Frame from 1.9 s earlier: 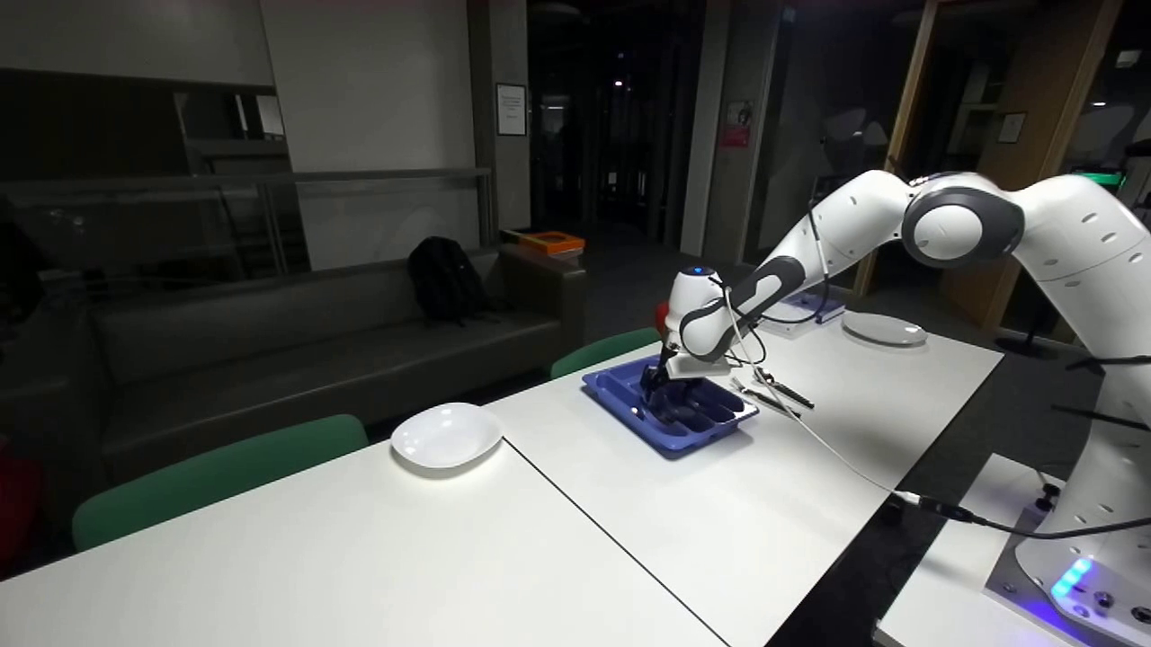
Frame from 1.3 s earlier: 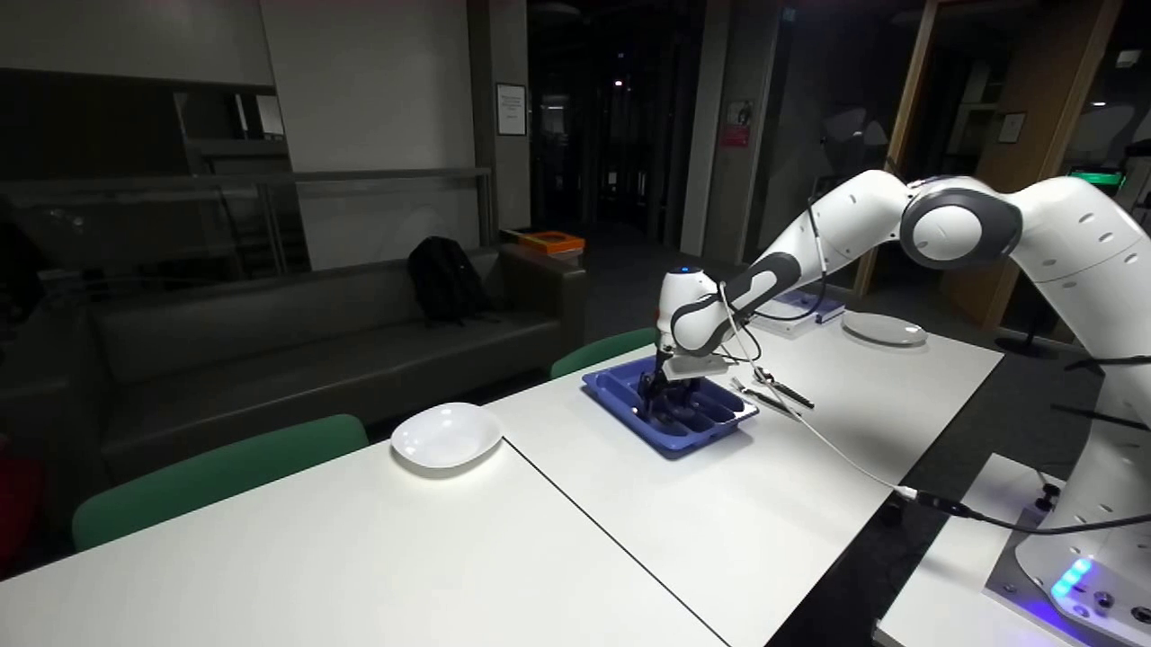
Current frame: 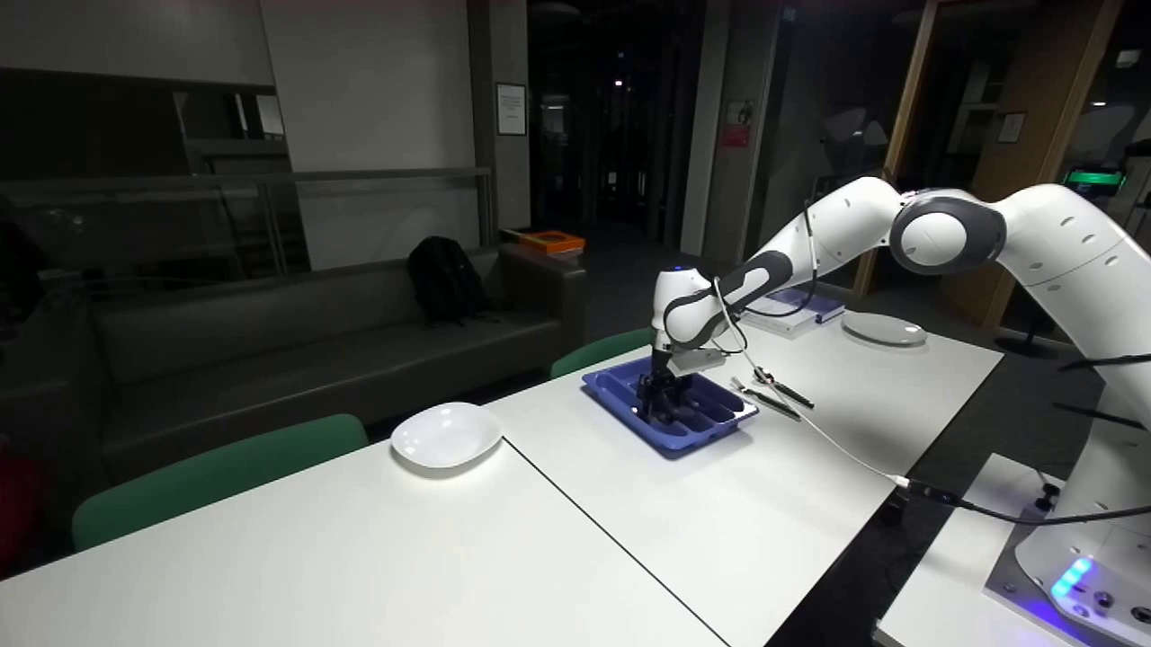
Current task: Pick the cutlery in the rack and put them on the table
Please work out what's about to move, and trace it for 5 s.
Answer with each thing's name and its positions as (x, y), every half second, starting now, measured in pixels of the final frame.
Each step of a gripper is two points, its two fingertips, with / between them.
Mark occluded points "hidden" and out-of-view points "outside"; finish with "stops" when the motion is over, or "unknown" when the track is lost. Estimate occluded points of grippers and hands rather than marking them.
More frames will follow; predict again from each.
gripper: (677, 406)/(649, 414) (677, 406)/(650, 415) (679, 407)/(651, 416) (682, 407)/(655, 417) (683, 410)/(655, 419) (682, 410)/(654, 419) (677, 411)/(653, 419) (665, 412)/(656, 415) (660, 413)/(660, 413) (655, 404)/(654, 404) (649, 383)/(647, 384)

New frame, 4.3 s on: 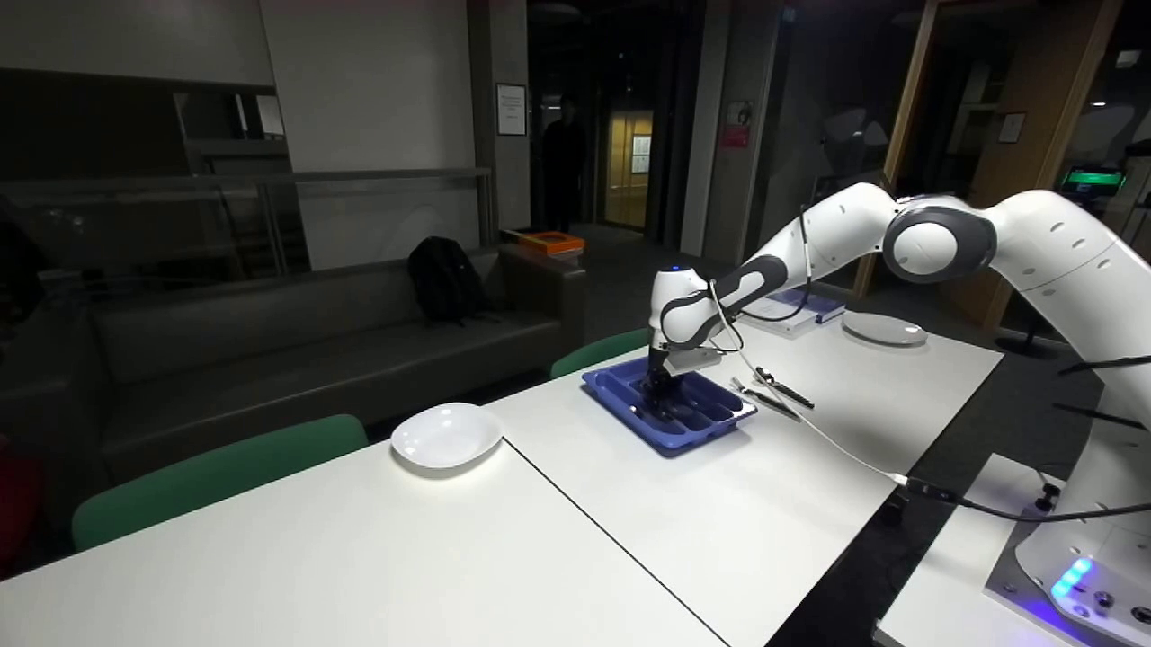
gripper: (659, 411)/(659, 411) (650, 393)/(650, 393) (655, 377)/(643, 381) (671, 374)/(644, 384) (682, 385)/(654, 396) (686, 389)/(658, 400) (682, 400)/(653, 410) (680, 407)/(651, 415) (675, 411)/(657, 416) (664, 411)/(658, 413) (663, 410)/(657, 412)

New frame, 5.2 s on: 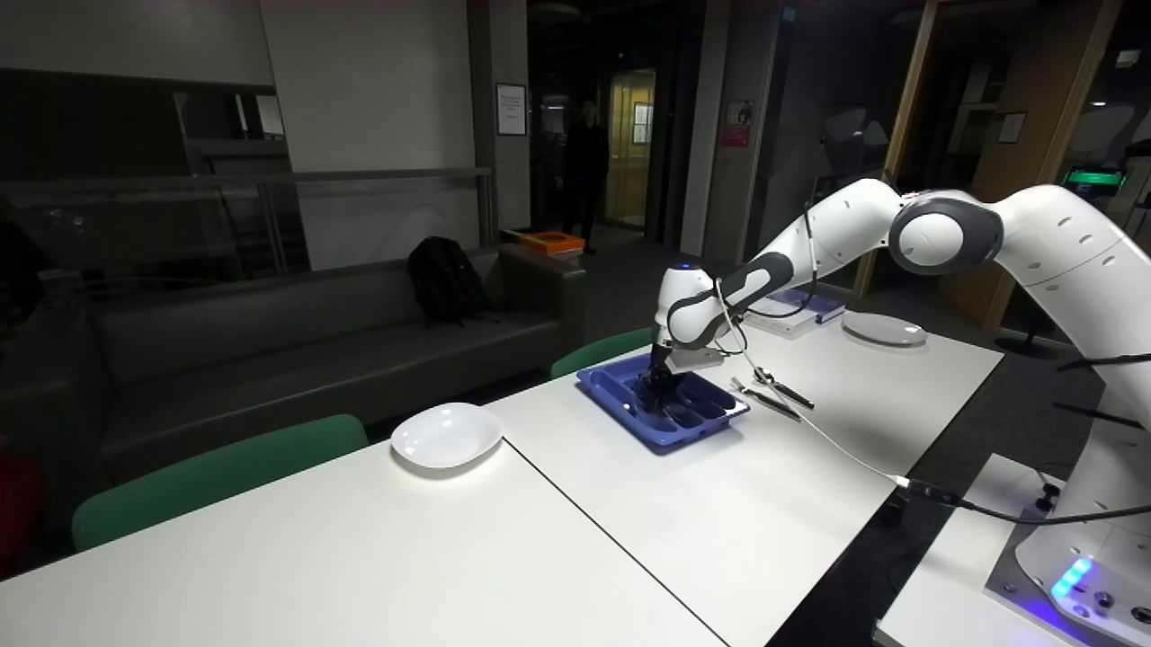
metal table knife: (662, 404) (659, 377) (669, 348) (690, 326) (716, 318) (734, 318) (732, 323) (744, 325) (768, 323) (787, 327) (795, 336)
metal table knife: (656, 406) (655, 379) (664, 350) (685, 328) (712, 320) (728, 320) (728, 325) (741, 328) (765, 324) (784, 327) (791, 336)
gripper: (660, 405)/(654, 407) (653, 374)/(647, 375) (663, 342)/(657, 345) (682, 321)/(676, 323) (712, 313)/(707, 315) (730, 314)/(724, 317) (729, 319)/(723, 321) (740, 322)/(734, 324) (765, 317)/(760, 319) (786, 324)/(780, 326) (793, 340)/(787, 341)

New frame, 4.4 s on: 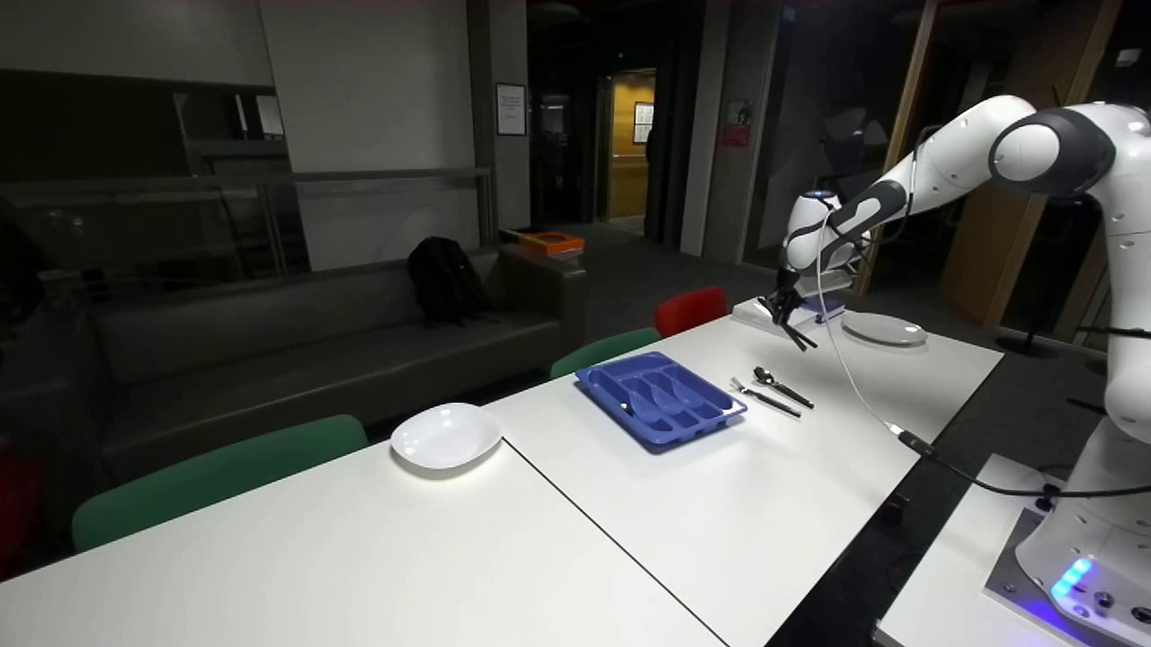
metal table knife: (786, 325) (794, 334) (801, 343) (808, 352) (808, 358) (809, 364) (810, 367) (811, 368) (812, 368) (811, 372) (809, 380)
metal table knife: (782, 325) (789, 334) (796, 343) (802, 352) (803, 359) (804, 365) (805, 368) (806, 369) (807, 370) (806, 374) (805, 381)
gripper: (783, 322)/(777, 323) (793, 336)/(787, 338) (793, 349)/(788, 350) (804, 350)/(799, 351) (804, 358)/(799, 359) (801, 366)/(796, 367) (806, 368)/(802, 369) (805, 367)/(801, 368) (807, 370)/(803, 371) (805, 372)/(802, 374) (804, 380)/(799, 383)

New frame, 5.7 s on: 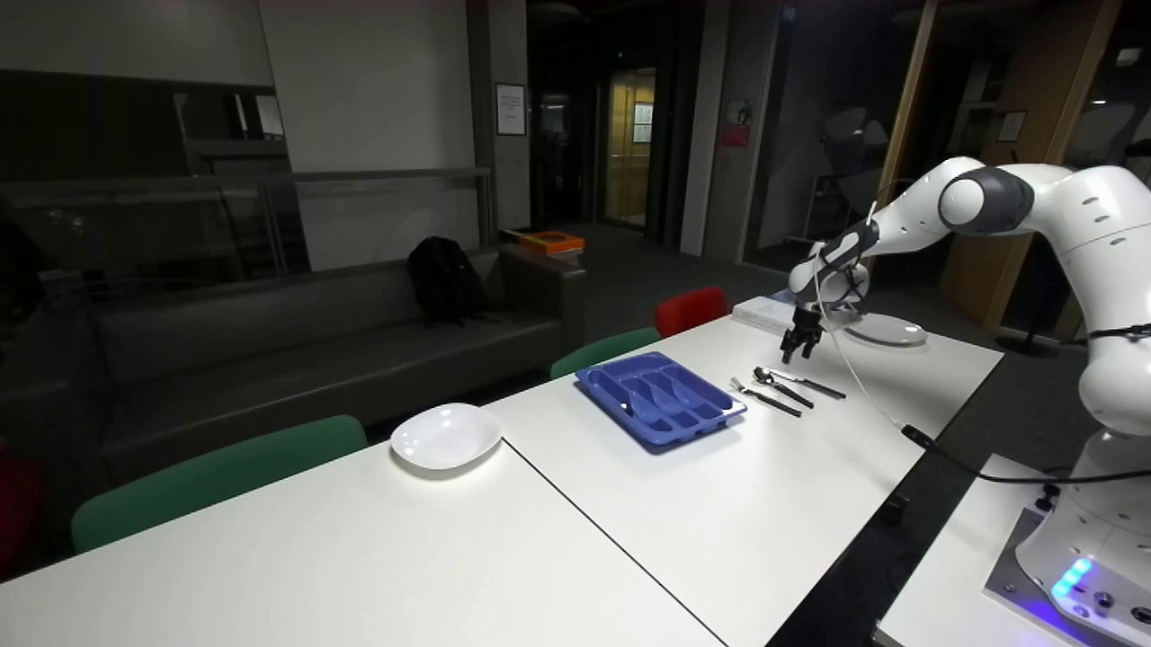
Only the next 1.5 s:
gripper: (806, 358)/(787, 365) (786, 343)/(762, 345) (771, 349)/(742, 350) (758, 342)/(729, 346)

